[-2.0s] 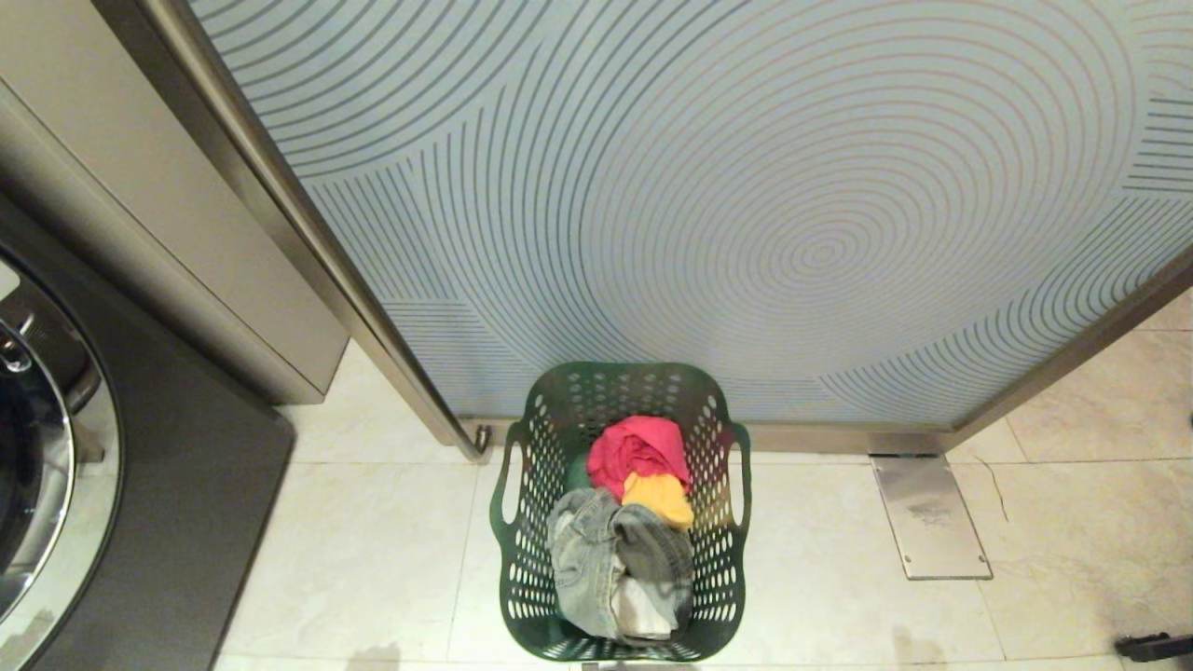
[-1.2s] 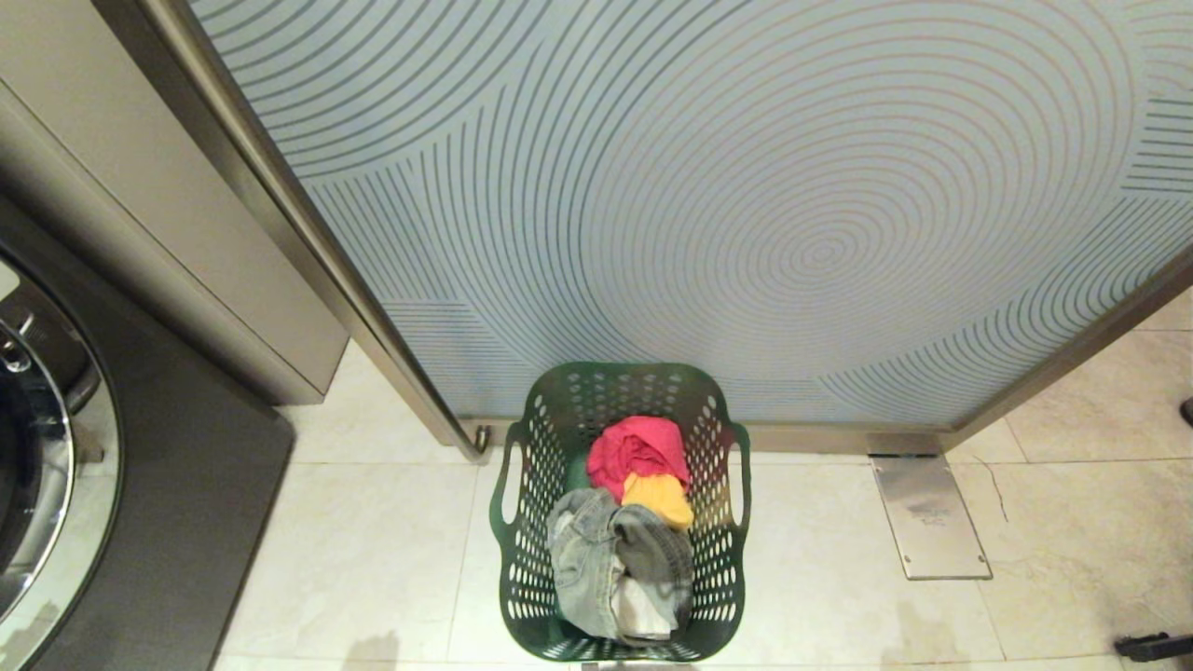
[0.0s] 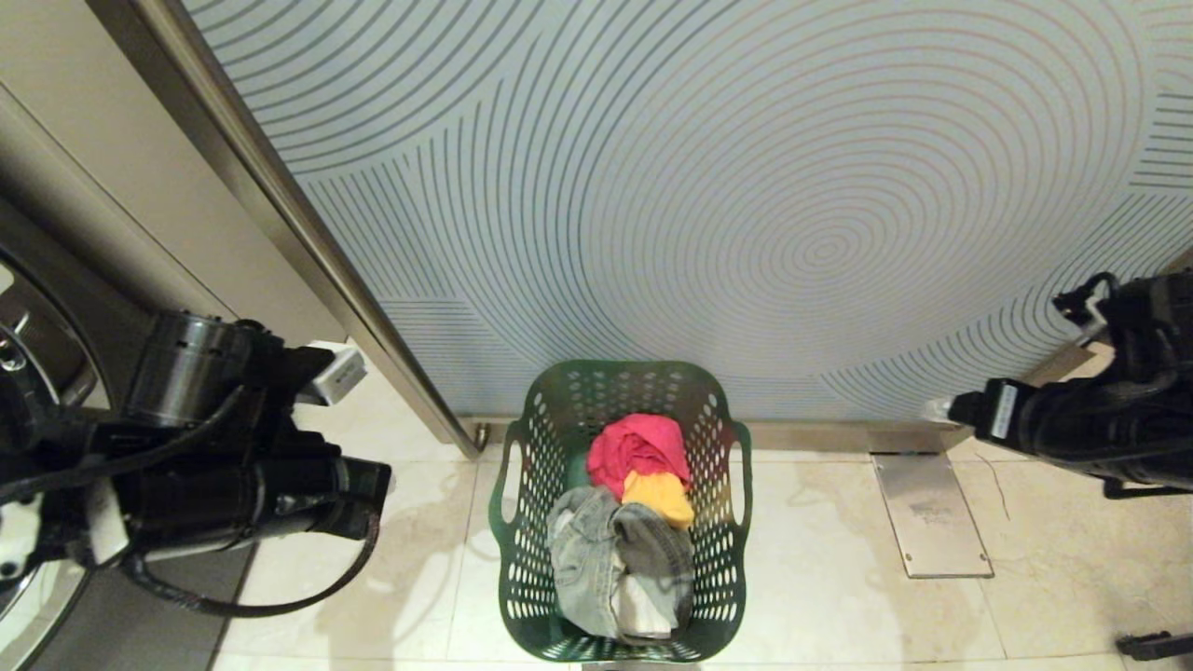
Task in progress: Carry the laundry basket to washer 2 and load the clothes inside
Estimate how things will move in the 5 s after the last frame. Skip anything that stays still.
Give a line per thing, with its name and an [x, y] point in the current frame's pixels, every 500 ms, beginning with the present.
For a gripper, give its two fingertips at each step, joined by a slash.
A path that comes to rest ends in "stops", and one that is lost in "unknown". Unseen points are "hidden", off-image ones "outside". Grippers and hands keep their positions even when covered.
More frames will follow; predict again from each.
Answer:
robot's left gripper: [389, 480]/[392, 481] [402, 473]/[405, 473] [419, 480]/[422, 481] [412, 481]/[467, 492] [449, 473]/[522, 489] [469, 471]/[541, 487] [493, 479]/[560, 494] [519, 496]/[585, 508] [544, 500]/[608, 502] [566, 498]/[627, 492] [567, 503]/[626, 492]
robot's right gripper: [926, 404]/[1000, 430] [794, 408]/[866, 431] [773, 420]/[847, 441] [753, 425]/[827, 448] [731, 421]/[801, 443] [686, 420]/[754, 438] [654, 434]/[723, 454] [655, 444]/[723, 465] [649, 446]/[713, 466] [640, 448]/[703, 466] [643, 457]/[705, 473]

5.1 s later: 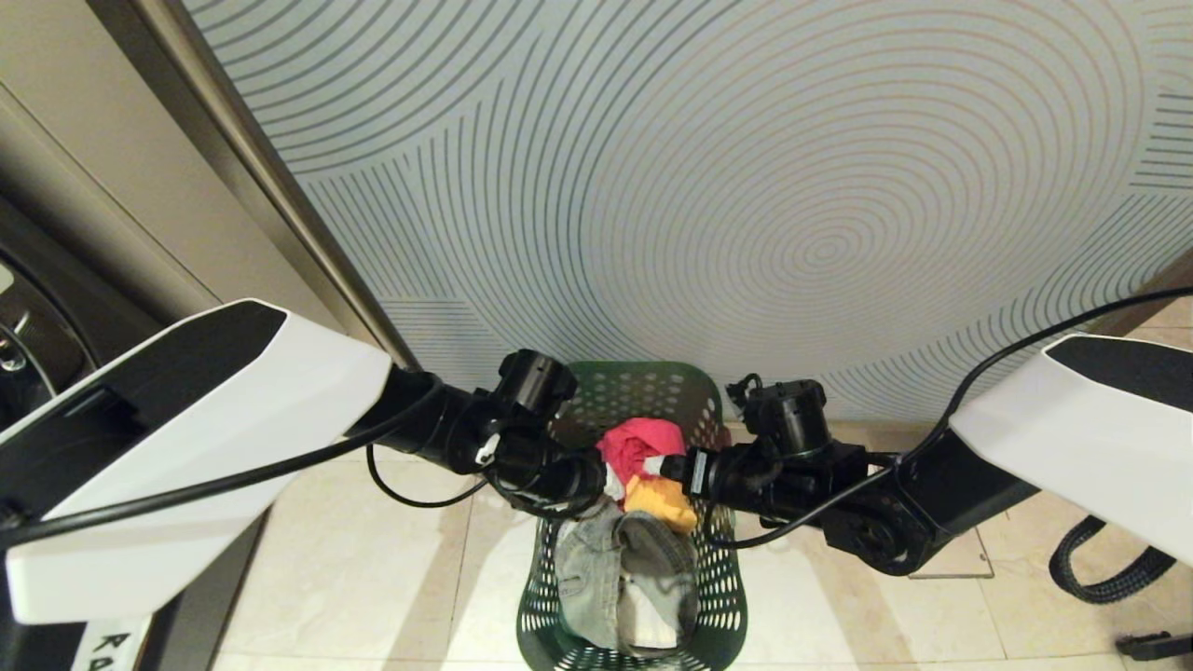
green laundry basket: [632, 522] [641, 522] [650, 522] [652, 520] [652, 518] [652, 515] [654, 517] [656, 521] [659, 525] [662, 536] [664, 548]
robot's left gripper: [568, 503]/[624, 493] [592, 491]/[602, 489] [594, 493]/[604, 490] [596, 478]/[606, 473] [584, 467]/[595, 461] [573, 472]/[584, 466] [570, 479]/[582, 474] [571, 483]/[582, 478] [571, 484]/[582, 479] [577, 490]/[588, 485] [581, 491]/[588, 488]
robot's right gripper: [646, 460]/[704, 475] [674, 475]/[691, 479] [678, 477]/[687, 479] [687, 461]/[697, 463] [703, 468]/[713, 470] [714, 478]/[724, 479] [714, 478]/[725, 479] [714, 479]/[725, 480] [716, 482]/[726, 482] [728, 490]/[740, 489] [730, 494]/[741, 493]

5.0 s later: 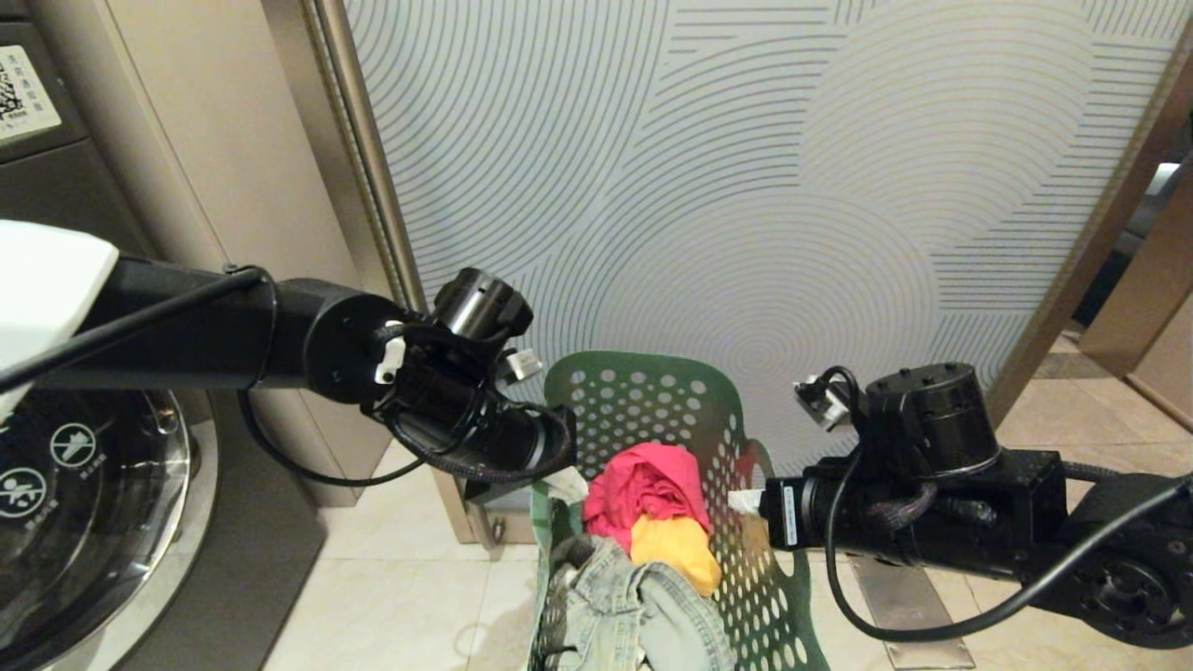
green laundry basket: [664, 548] [666, 549] [667, 550] [666, 552] [665, 554] [662, 557] [662, 559] [661, 561] [661, 563] [660, 565] [657, 575]
robot's left gripper: [581, 491]/[588, 488] [582, 491]/[588, 489] [582, 492]/[589, 490] [582, 493]/[589, 491] [583, 494]/[590, 491] [581, 495]/[588, 492] [583, 496]/[590, 494] [584, 497]/[590, 494] [584, 499]/[591, 497] [584, 518]/[591, 515] [570, 551]/[578, 548]
robot's right gripper: [730, 494]/[741, 493] [731, 490]/[742, 490] [731, 492]/[742, 491] [731, 487]/[742, 486] [733, 493]/[744, 492] [733, 496]/[744, 495] [730, 496]/[741, 495] [732, 499]/[743, 498] [736, 503]/[743, 502] [737, 509]/[744, 508] [740, 518]/[747, 517]

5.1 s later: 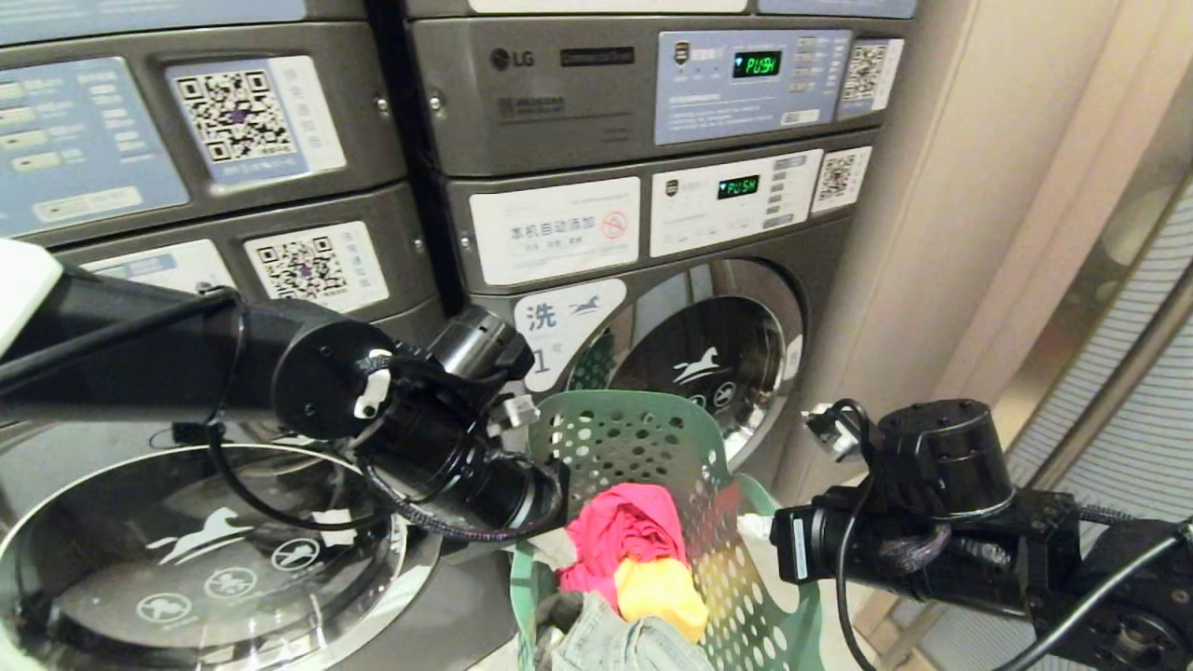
green laundry basket: [656, 576] [654, 578] [658, 579] [660, 580] [660, 583] [677, 583] [716, 567] [752, 563] [781, 571] [806, 581] [815, 580]
robot's left gripper: [569, 554]/[577, 552] [573, 559]/[581, 557] [576, 561]/[584, 559] [575, 562]/[583, 560] [576, 562]/[584, 560] [596, 571]/[604, 569] [644, 545]/[652, 544] [699, 532]/[706, 531] [734, 550]/[742, 549] [755, 573]/[763, 573] [767, 596]/[775, 596]
robot's right gripper: [741, 517]/[747, 516] [744, 523]/[750, 521] [747, 525]/[753, 523] [747, 527]/[753, 526] [750, 527]/[756, 526] [765, 524]/[771, 523] [810, 496]/[816, 496] [845, 492]/[851, 493] [874, 496]/[880, 497] [886, 501]/[892, 503] [911, 500]/[918, 501]

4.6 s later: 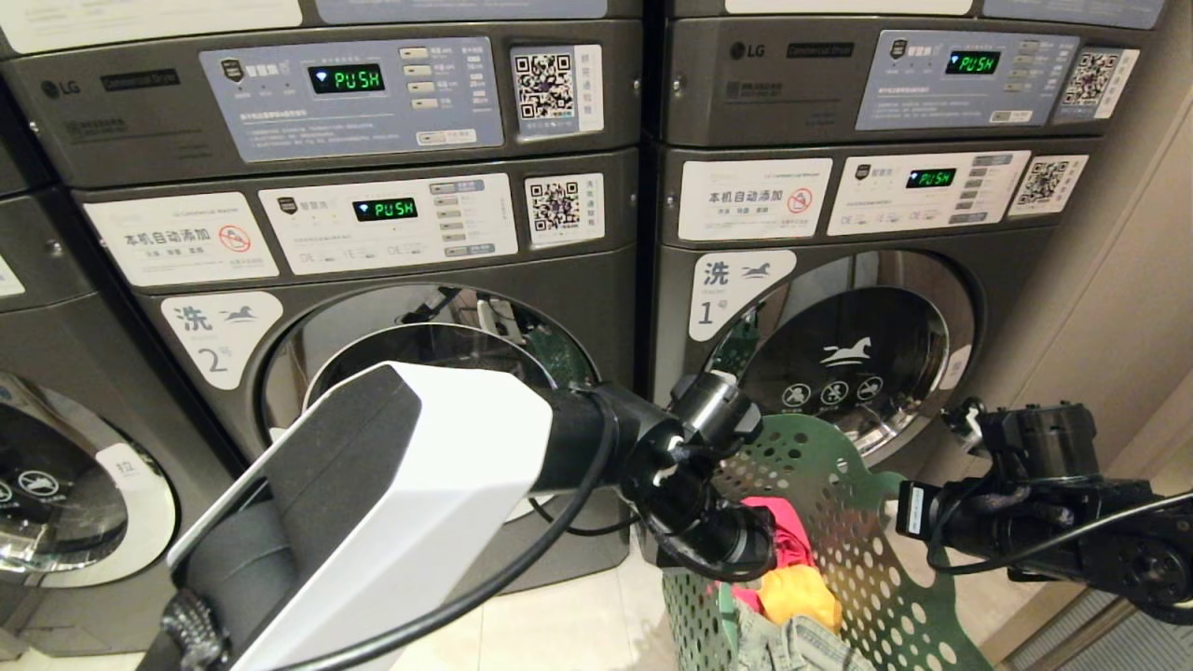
green laundry basket: [811, 583] [816, 579] [822, 575] [826, 572] [826, 570] [829, 569] [834, 563] stops
robot's left gripper: [758, 579]/[765, 579] [771, 598]/[779, 598] [774, 605]/[782, 605] [774, 603]/[782, 604] [774, 603]/[782, 603] [775, 601]/[783, 602] [787, 594]/[795, 595] [791, 593]/[799, 593] stops
robot's right gripper: [890, 502]/[896, 503] [913, 499]/[920, 500] [916, 501]/[922, 502] [914, 494]/[920, 495] [913, 494]/[919, 496] [916, 493]/[922, 494] [926, 482]/[932, 483] [929, 481]/[936, 482] [932, 472]/[938, 473] [932, 482]/[938, 484] [928, 487]/[935, 488]

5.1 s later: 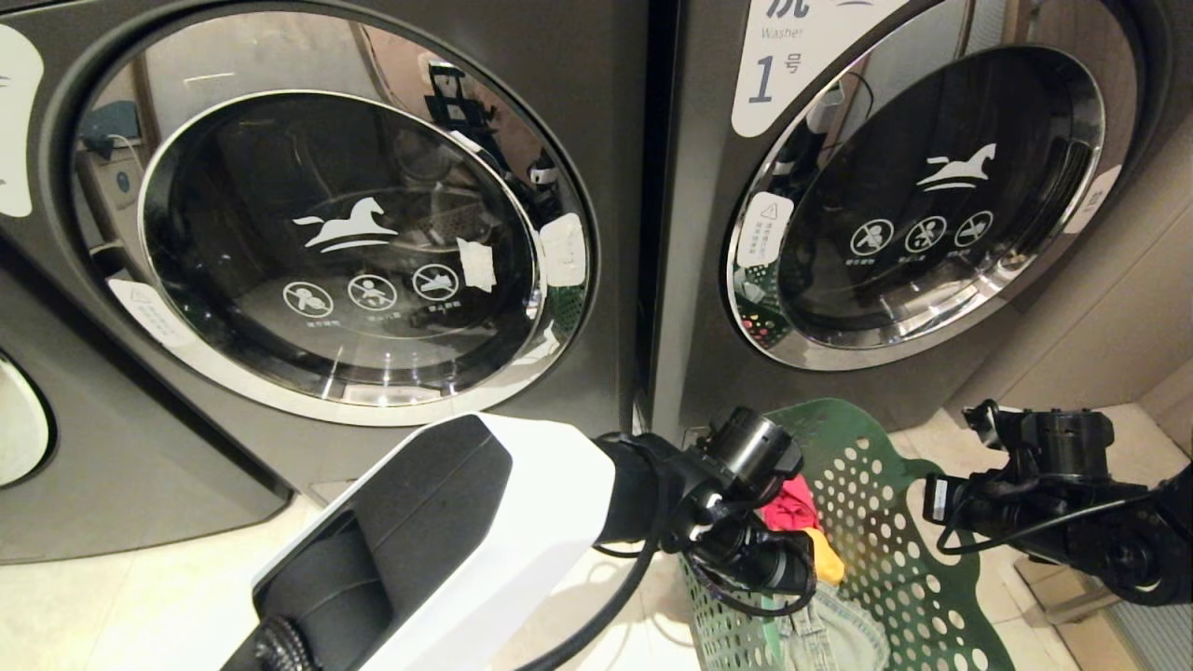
robot's left gripper: [798, 591]/[806, 592] [800, 594]/[808, 595] [803, 595]/[811, 596] [799, 591]/[807, 593] [796, 596]/[804, 597] [773, 592]/[825, 607] [736, 579]/[813, 597] [699, 567]/[777, 579] [668, 543]/[743, 552] [659, 533]/[737, 541] [636, 503]/[721, 504]
robot's right gripper: [928, 487]/[935, 488] [929, 482]/[936, 483] [931, 477]/[937, 478] [930, 475]/[937, 476] [933, 478]/[939, 479] [934, 481]/[940, 482] [931, 492]/[940, 494] [908, 494]/[963, 503] [900, 498]/[973, 509] [907, 514]/[990, 527] [897, 531]/[981, 545]

